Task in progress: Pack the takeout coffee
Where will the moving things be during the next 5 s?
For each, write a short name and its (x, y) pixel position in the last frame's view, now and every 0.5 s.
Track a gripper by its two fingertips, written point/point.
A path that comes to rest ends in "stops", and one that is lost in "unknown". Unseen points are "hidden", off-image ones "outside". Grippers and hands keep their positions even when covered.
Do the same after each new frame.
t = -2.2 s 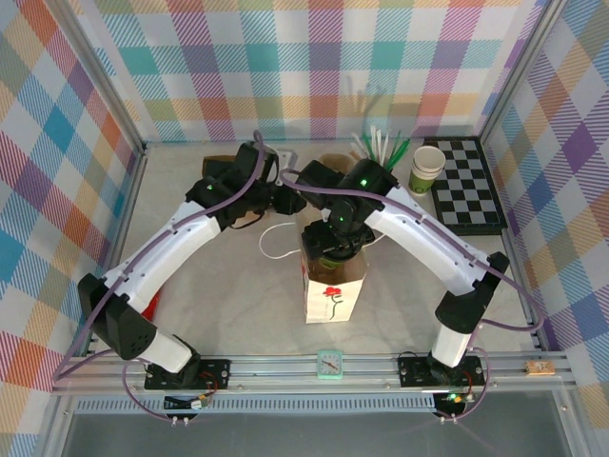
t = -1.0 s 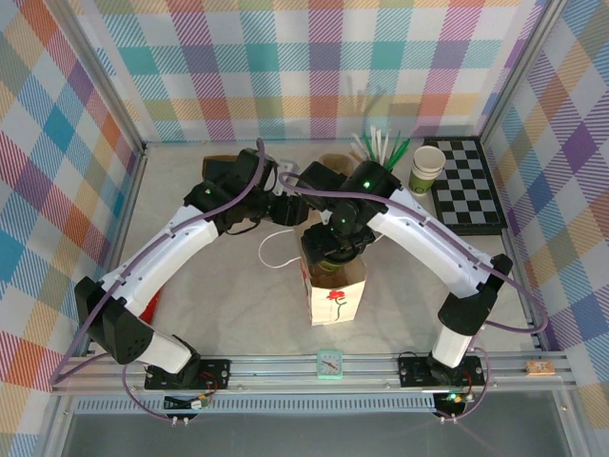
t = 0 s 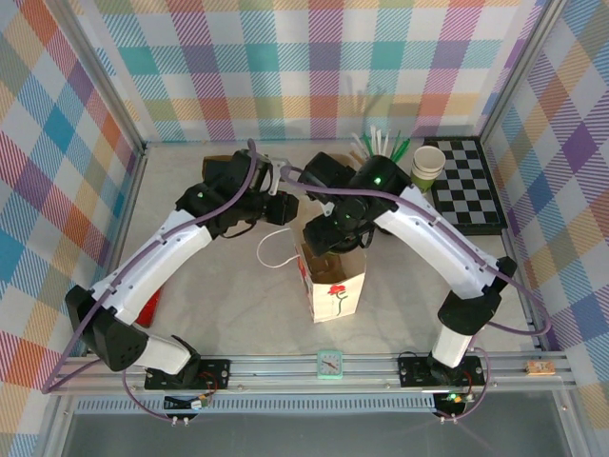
green coffee cup with black lid: (336, 243) (327, 251) (326, 254) (329, 258) (332, 262) (335, 266) (336, 269) (336, 272) stops
robot's left gripper: (286, 205)/(295, 207) (285, 208)/(295, 211) (281, 211)/(292, 214) (276, 216)/(290, 219) (272, 219)/(290, 222) (267, 226)/(286, 229) (271, 225)/(289, 227) (272, 226)/(289, 228) (274, 229)/(291, 232) stops
robot's right gripper: (319, 244)/(350, 227) (309, 252)/(341, 238) (310, 255)/(343, 243) (313, 258)/(346, 246) (317, 262)/(349, 250) (321, 268)/(353, 256) (320, 272)/(352, 261) (320, 271)/(352, 262) (320, 275)/(351, 265) (318, 275)/(349, 266) (317, 279)/(348, 270)

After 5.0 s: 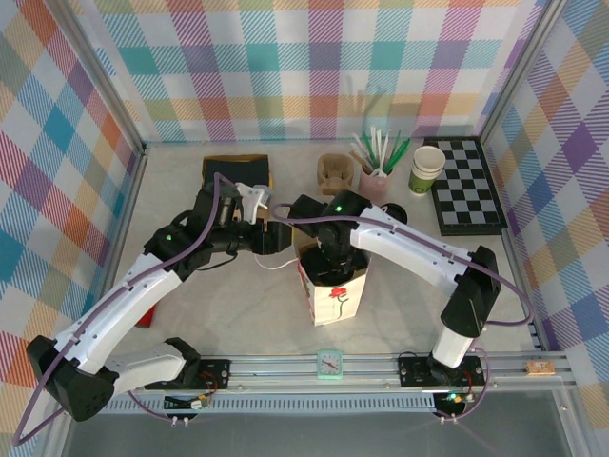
robot's left gripper: (277, 230)/(292, 233) (272, 227)/(289, 229) (278, 198)/(297, 201) (287, 200)/(302, 203) (293, 206)/(301, 208) stops

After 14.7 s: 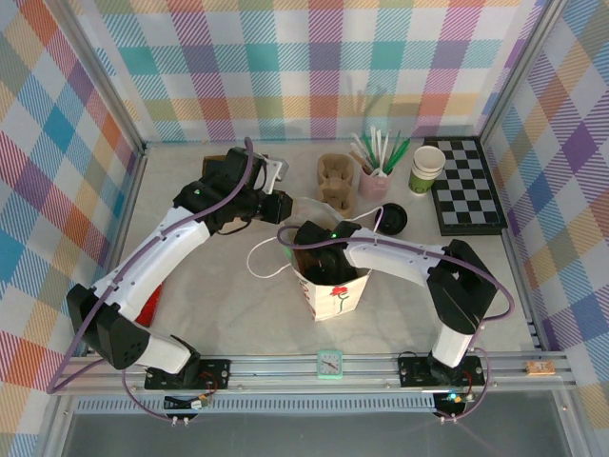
robot's left gripper: (285, 205)/(289, 206) (284, 205)/(288, 206) (283, 205)/(288, 206) (282, 204)/(289, 206) (281, 200)/(291, 202) (279, 199)/(293, 202) (278, 196)/(295, 199) (276, 193)/(294, 196) (270, 186)/(289, 188) (267, 184)/(287, 187) (265, 184)/(285, 187)
robot's right gripper: (317, 295)/(345, 290) (311, 290)/(344, 284) (311, 288)/(345, 282) (311, 284)/(345, 277) (312, 279)/(347, 272) (313, 275)/(348, 268) (314, 274)/(351, 266) (312, 265)/(350, 258) (313, 261)/(351, 254) (309, 250)/(349, 243) (309, 234)/(349, 225)

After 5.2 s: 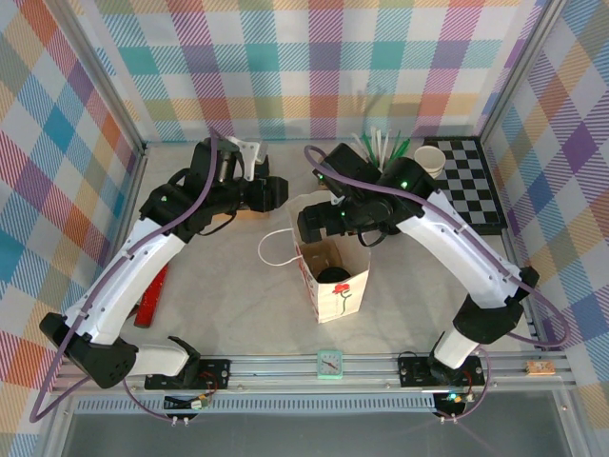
white paper bag with rose print: (330, 256) (330, 256) (330, 256) (329, 255) (325, 252) (316, 246) stops
green coffee cup with black lid: (333, 280) (333, 280) (333, 280) (332, 279) (329, 277) (320, 271) stops
brown pulp cup carrier: (328, 269) (328, 269) (328, 269) (328, 269) (324, 266) (318, 261) stops
robot's left gripper: (265, 184)/(285, 187) (258, 186)/(279, 189) (264, 214)/(286, 218) (273, 231)/(289, 232) (283, 226)/(287, 226) (269, 214)/(273, 213) (265, 211)/(273, 210) (255, 209)/(275, 208) (245, 194)/(267, 194) (236, 191)/(259, 190) (219, 197)/(240, 189)
robot's right gripper: (309, 231)/(350, 221) (308, 228)/(348, 216) (330, 206)/(370, 198) (340, 220)/(374, 214) (346, 221)/(360, 219) (340, 218)/(351, 216) (336, 217)/(351, 215) (328, 209)/(358, 205) (334, 194)/(366, 188) (369, 172)/(404, 169) (392, 162)/(426, 167)

